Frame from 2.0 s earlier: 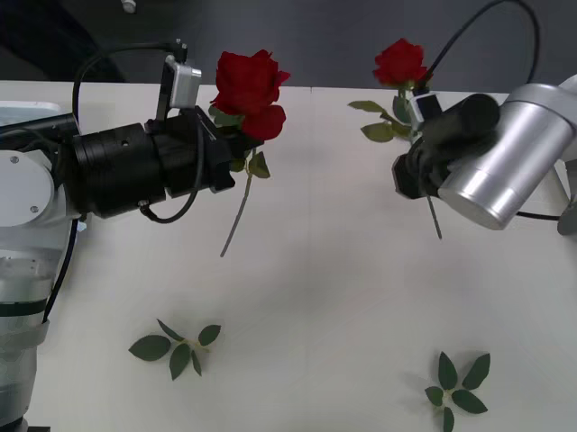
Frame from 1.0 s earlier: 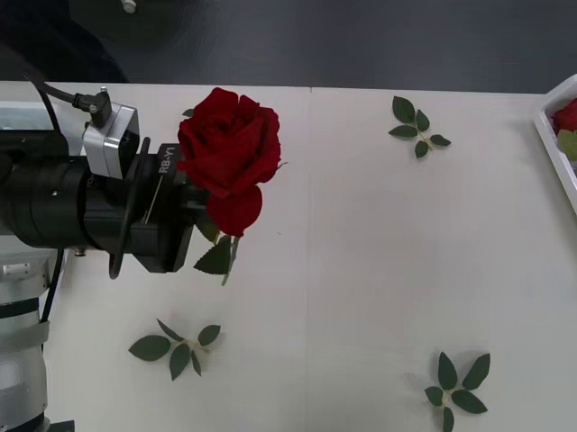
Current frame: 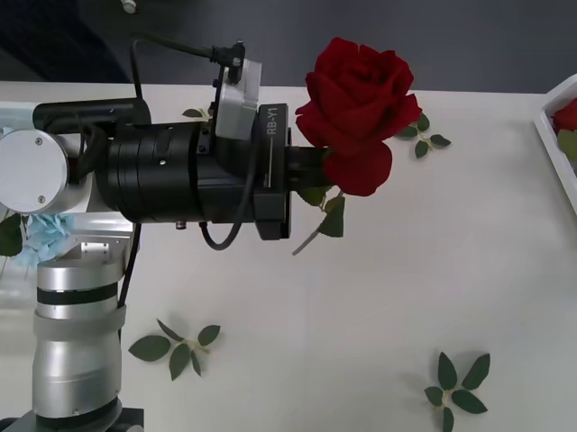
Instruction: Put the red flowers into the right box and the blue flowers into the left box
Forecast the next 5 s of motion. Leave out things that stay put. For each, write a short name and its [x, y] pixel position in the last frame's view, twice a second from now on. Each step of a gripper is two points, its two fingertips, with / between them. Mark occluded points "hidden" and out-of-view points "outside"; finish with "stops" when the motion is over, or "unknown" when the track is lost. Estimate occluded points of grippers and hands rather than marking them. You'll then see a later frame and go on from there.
robot's left gripper: [360, 165]/[359, 164] [368, 162]/[368, 162] [368, 162]/[368, 162] [368, 162]/[368, 162] [368, 162]/[368, 162] [368, 162]/[368, 162] [368, 162]/[368, 162] [368, 162]/[368, 162] [368, 162]/[368, 162] [368, 162]/[368, 162] [370, 182]/[367, 144]
robot's right gripper: outside outside outside outside [517, 182]/[557, 154] [435, 234]/[467, 200] [372, 267]/[400, 223] [318, 286]/[341, 236] [269, 276]/[294, 224] [278, 246]/[284, 235] [281, 241]/[282, 240]

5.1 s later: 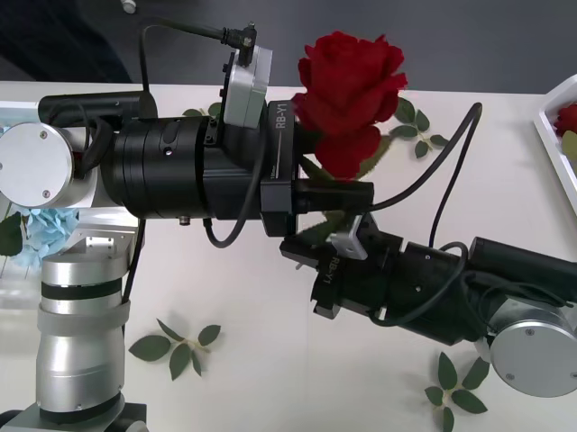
red rose with drooping petal: [348, 128] [392, 117] [465, 107] [563, 101] hidden hidden hidden hidden hidden hidden hidden
robot's left gripper: [371, 190]/[366, 137] [372, 207]/[365, 124] [358, 189]/[339, 116] [243, 170]/[225, 109] [170, 192]/[154, 133] [130, 206]/[113, 146] [101, 207]/[78, 151] stops
robot's right gripper: [281, 240]/[282, 239] [289, 230]/[290, 228] [379, 210]/[380, 209] [502, 182]/[503, 181] [574, 174]/[575, 174] outside outside outside outside outside outside

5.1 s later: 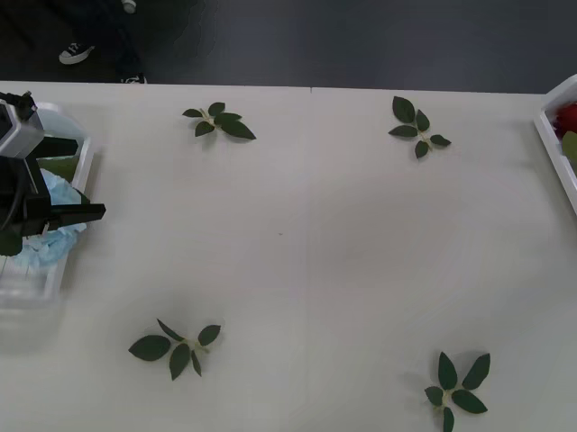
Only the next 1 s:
robot's right gripper: outside outside [485, 201]/[529, 174]

